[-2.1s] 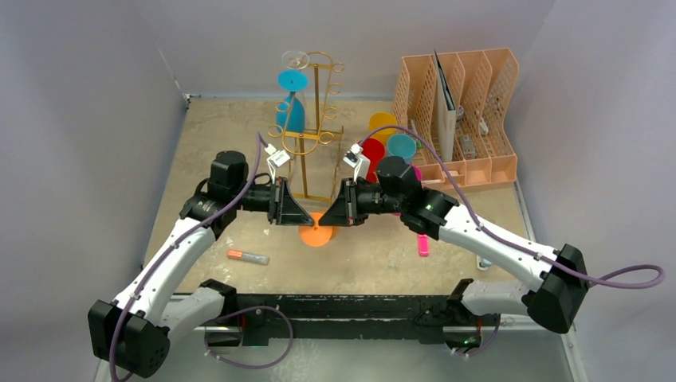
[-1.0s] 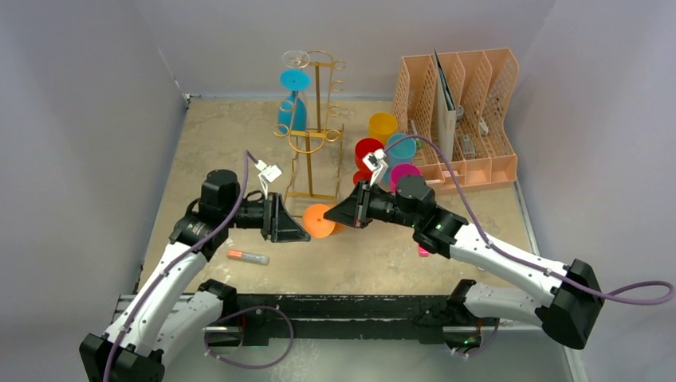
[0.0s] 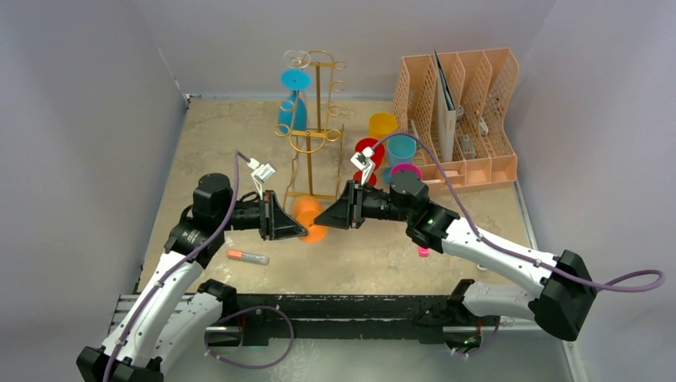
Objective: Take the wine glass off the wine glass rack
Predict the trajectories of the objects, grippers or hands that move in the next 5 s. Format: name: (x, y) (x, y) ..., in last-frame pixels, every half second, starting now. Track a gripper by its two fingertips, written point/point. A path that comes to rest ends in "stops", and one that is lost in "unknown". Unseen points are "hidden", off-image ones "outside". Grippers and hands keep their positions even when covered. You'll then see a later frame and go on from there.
orange wine glass: (308, 216) (309, 220) (322, 216) (328, 218) (333, 218) (332, 217) (334, 217) (336, 221) (337, 223) (337, 223) (352, 228)
robot's left gripper: (306, 230)/(307, 231) (301, 246)/(301, 248) (302, 251)/(301, 253) (302, 255)/(301, 256) (304, 254)/(304, 255) (303, 253)/(302, 255) (303, 253)/(302, 255) (302, 254)/(301, 256) (298, 251)/(297, 253) (300, 239)/(296, 258) (288, 216)/(290, 254)
robot's right gripper: (314, 220)/(318, 219) (342, 204)/(353, 198) (359, 201)/(374, 201) (357, 193)/(368, 194) (344, 189)/(352, 191) (338, 198)/(343, 200) (337, 200)/(339, 200) (342, 205)/(342, 205) (342, 206)/(342, 206) (342, 208)/(342, 208) (349, 217)/(349, 217)

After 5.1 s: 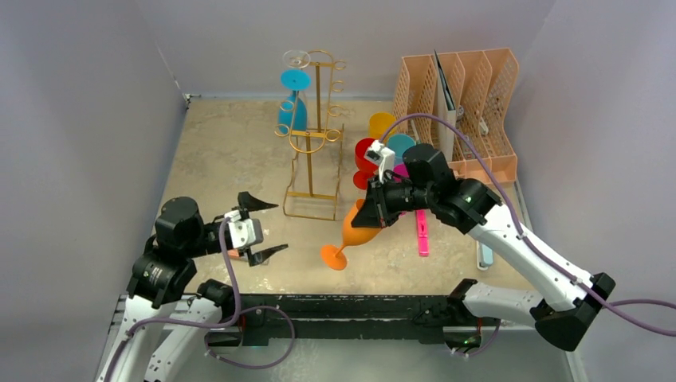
orange wine glass: (356, 229) (367, 208) (369, 198) (370, 194) (370, 190) (368, 193) stops
robot's left gripper: (279, 206)/(288, 243) (254, 187)/(281, 210) (237, 192)/(270, 205) (236, 195)/(269, 206) stops
robot's right gripper: (353, 222)/(353, 222) (362, 211)/(362, 211) (353, 203)/(353, 203) (356, 199)/(356, 199) (356, 192)/(356, 192) (354, 195)/(357, 193) (351, 196)/(356, 193) (348, 196)/(358, 190) (354, 196)/(360, 193) (360, 201)/(364, 198) (362, 197)/(367, 194)

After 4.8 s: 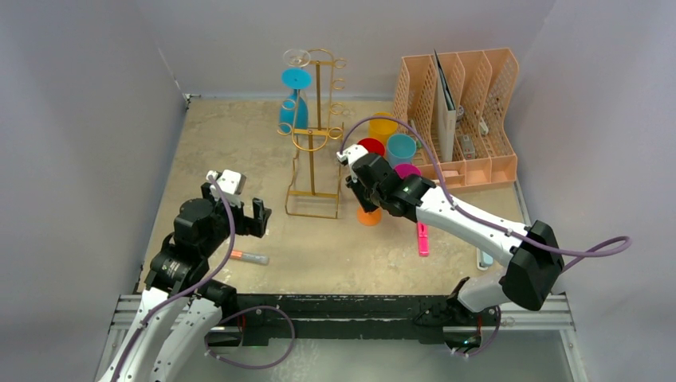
blue wine glass: (294, 102) (294, 102) (294, 102) (294, 102) (294, 102) (294, 102) (290, 101) (284, 97) (281, 97) (270, 97) (255, 128)
robot's left gripper: (237, 199)/(270, 210) (234, 195)/(268, 200) (229, 161)/(266, 162) (236, 106)/(268, 103) (267, 85)/(287, 81) (280, 79)/(293, 74) (289, 74)/(291, 73) (286, 72)/(287, 71) (284, 73)/(284, 72) (265, 71)/(265, 70) (238, 93)/(239, 93)
robot's right gripper: (361, 199)/(365, 196) (360, 197)/(370, 191) (369, 205)/(384, 198) (372, 214)/(388, 208) (371, 216)/(387, 211) (370, 219)/(387, 215) (368, 216)/(384, 211) (377, 214)/(394, 209) (383, 214)/(400, 210) stops

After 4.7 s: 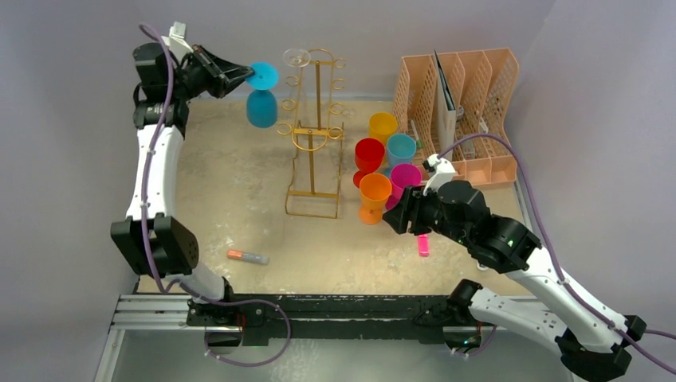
blue wine glass: (262, 97) (249, 155) (245, 208) (275, 227) (302, 239) (317, 237) (324, 232) (324, 227) (322, 222) (320, 216) (311, 211)
robot's left gripper: (252, 70)/(252, 69) (238, 123)/(238, 122) (249, 189)/(250, 188) (283, 209)/(284, 209) (301, 227)/(301, 227) (319, 222)/(319, 223) (320, 218)/(321, 219) (310, 231)/(314, 236) (320, 231)/(321, 232) (321, 231)/(321, 231) (313, 235)/(314, 236)
robot's right gripper: (385, 214)/(400, 212) (386, 216)/(401, 214) (384, 219)/(402, 219) (375, 223)/(395, 222) (351, 225)/(367, 222) (330, 226)/(336, 226) (329, 229)/(329, 229) (328, 224)/(328, 224) (326, 221)/(326, 221) (327, 222)/(328, 222) (338, 224)/(343, 219)

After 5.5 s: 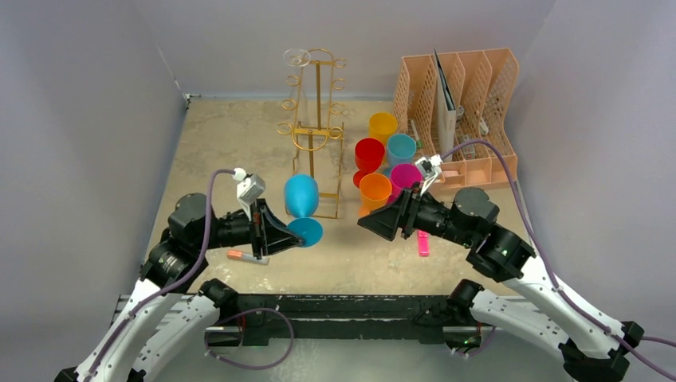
blue wine glass: (302, 207) (307, 210) (311, 214) (315, 214) (320, 220) (323, 221) (327, 225) (331, 229) (335, 232) stops
robot's left gripper: (305, 238)/(305, 239) (304, 249)/(304, 250) (301, 257)/(301, 258) (302, 259)/(301, 261) (302, 265)/(301, 266) (304, 265)/(304, 267) (304, 268)/(303, 269) (303, 273)/(302, 275) (306, 271)/(305, 273) (306, 271)/(306, 272) (308, 264)/(307, 265)
robot's right gripper: (359, 219)/(370, 213) (361, 219)/(374, 213) (361, 220)/(376, 215) (351, 210)/(361, 209) (346, 212)/(351, 211) (346, 211)/(350, 211) (356, 205)/(365, 200) (336, 202)/(342, 202) (336, 207)/(337, 208) (340, 211)/(341, 213) (341, 201)/(341, 201)

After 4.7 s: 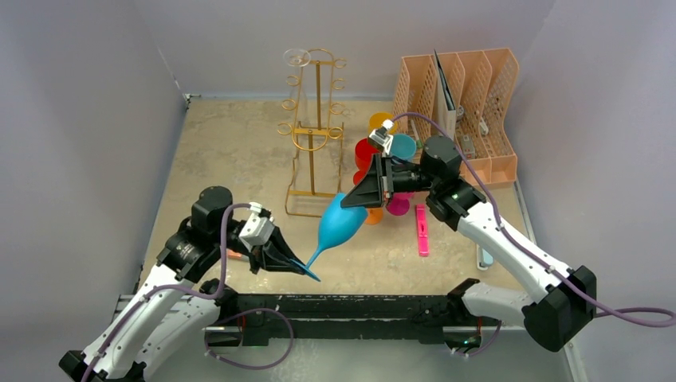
blue wine glass: (336, 229) (339, 230) (347, 233) (376, 235) (406, 236) (415, 223) (415, 219) stops
robot's left gripper: (307, 268)/(306, 269) (311, 254)/(307, 267) (309, 234)/(309, 264) (282, 204)/(298, 234) (275, 197)/(295, 226) (275, 195)/(296, 223) (272, 196)/(294, 223) (271, 196)/(293, 224) (269, 195)/(292, 224) (268, 195)/(291, 222) (261, 188)/(289, 211)
robot's right gripper: (341, 204)/(341, 204) (343, 205)/(343, 205) (355, 216)/(355, 216) (386, 229)/(386, 229) (408, 232)/(408, 232) (410, 226)/(410, 226) (405, 222)/(405, 222) (403, 220)/(403, 220) (399, 217)/(399, 217) (398, 223)/(404, 218) (395, 214)/(407, 206)

